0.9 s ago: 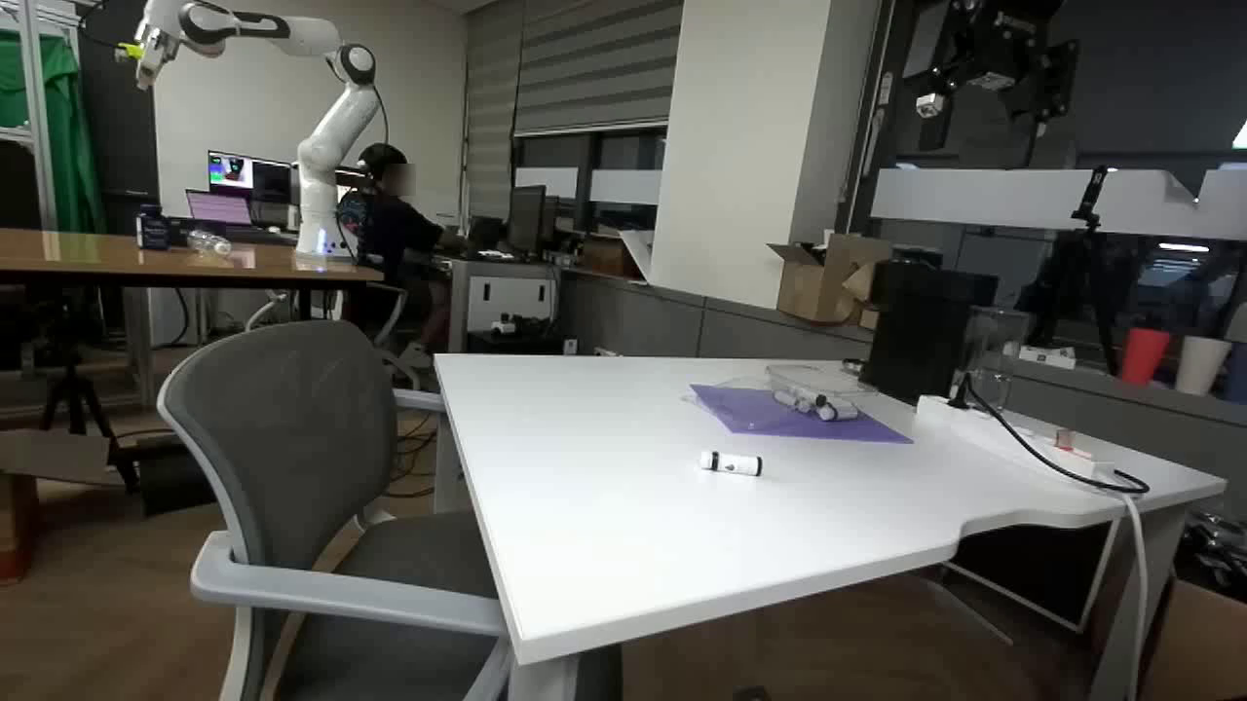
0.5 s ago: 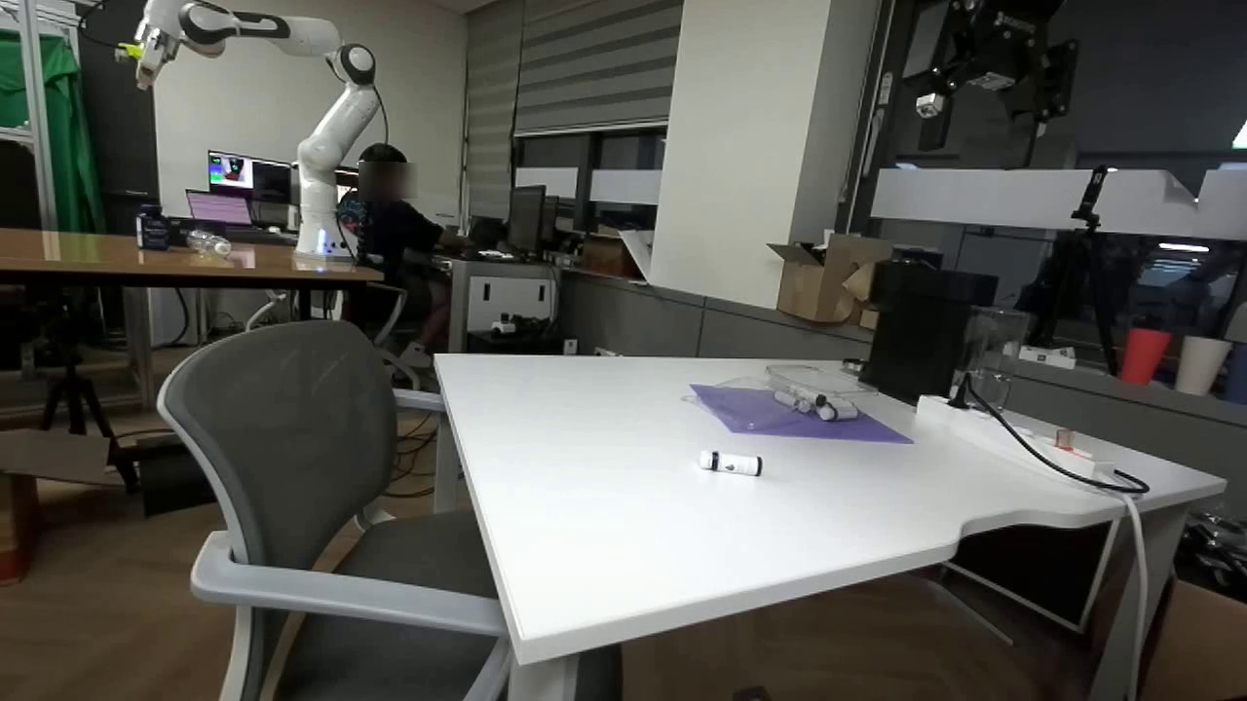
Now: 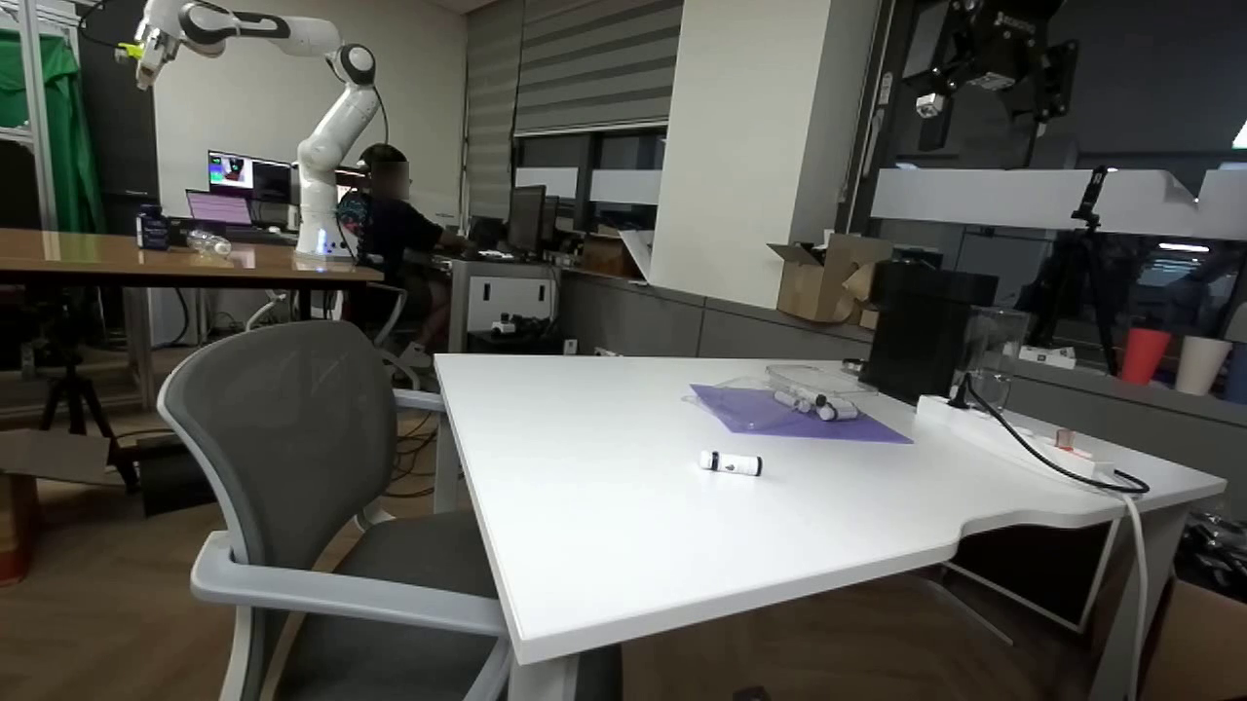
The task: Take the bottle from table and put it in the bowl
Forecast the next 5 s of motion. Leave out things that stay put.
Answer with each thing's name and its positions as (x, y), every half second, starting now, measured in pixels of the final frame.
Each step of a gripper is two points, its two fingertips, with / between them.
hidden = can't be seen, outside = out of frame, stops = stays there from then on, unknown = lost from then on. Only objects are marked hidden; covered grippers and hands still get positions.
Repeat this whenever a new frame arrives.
small white bottle with black bands: (731, 463) (731, 463) (731, 463) (731, 463) (731, 463) (731, 463) (730, 463) (730, 461) (729, 460) (741, 402) (764, 330)
gripper: (1009, 166)/(934, 149) (943, 236)/(908, 221) (870, 336)/(870, 335) (847, 349)/(851, 349) (840, 347)/(847, 354) (815, 374)/(835, 395) (781, 415)/(809, 439) (746, 439)/(772, 466) (725, 454)/(739, 472) (725, 442)/(731, 451) (763, 327)/(766, 336)

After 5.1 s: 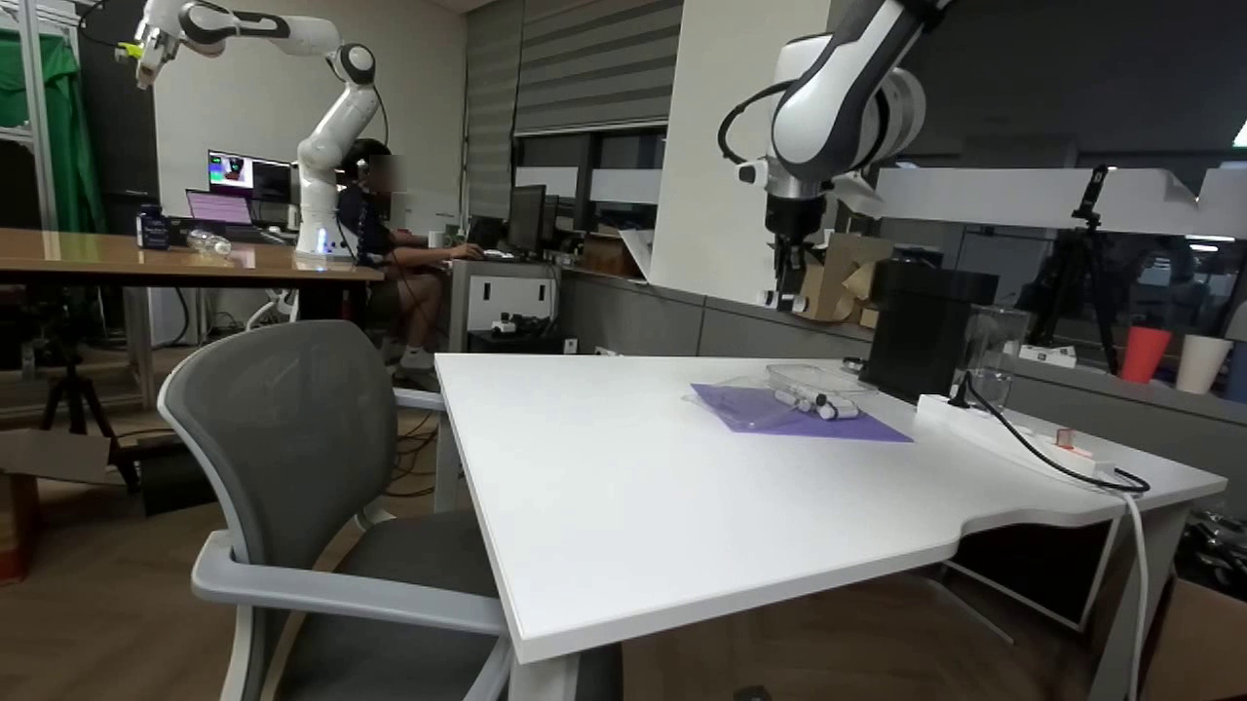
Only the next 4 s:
small white bottle with black bands: (783, 300) (822, 268) (821, 276) (841, 299) (837, 331) (826, 354) (828, 373) stops
gripper: (782, 299)/(785, 307) (818, 270)/(819, 277) (816, 273)/(817, 281) (847, 298)/(846, 305) (838, 329)/(837, 337) (827, 355)/(825, 363) (835, 371)/(830, 377) (835, 377)/(826, 381) (834, 375)/(819, 377)

